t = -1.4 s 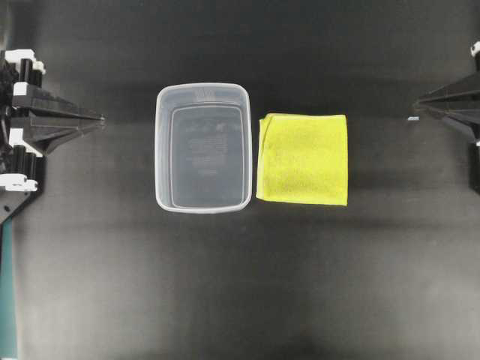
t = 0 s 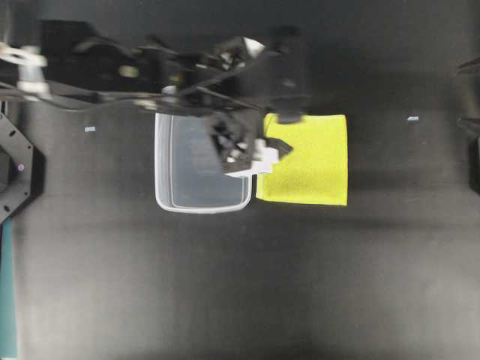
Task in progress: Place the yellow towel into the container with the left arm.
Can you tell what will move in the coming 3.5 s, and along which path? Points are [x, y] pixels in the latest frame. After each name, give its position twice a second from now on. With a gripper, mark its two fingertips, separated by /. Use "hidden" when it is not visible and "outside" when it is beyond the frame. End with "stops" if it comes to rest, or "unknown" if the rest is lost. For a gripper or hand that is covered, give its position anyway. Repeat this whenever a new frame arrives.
yellow towel: [303, 159] [303, 159] [303, 161] [283, 156] [247, 145] [211, 133] [210, 130] [209, 153]
robot's left gripper: [290, 91]/[294, 149] [315, 121]/[309, 171] [311, 135]/[306, 177] [314, 160]/[313, 167] [293, 111]/[292, 121] [207, 120]/[206, 129] [206, 120]/[205, 129] [206, 107]/[205, 158]
robot's right gripper: [465, 123]/[464, 59] [472, 115]/[473, 50] [473, 114]/[472, 51] [478, 112]/[478, 49] outside/[478, 48] outside stops

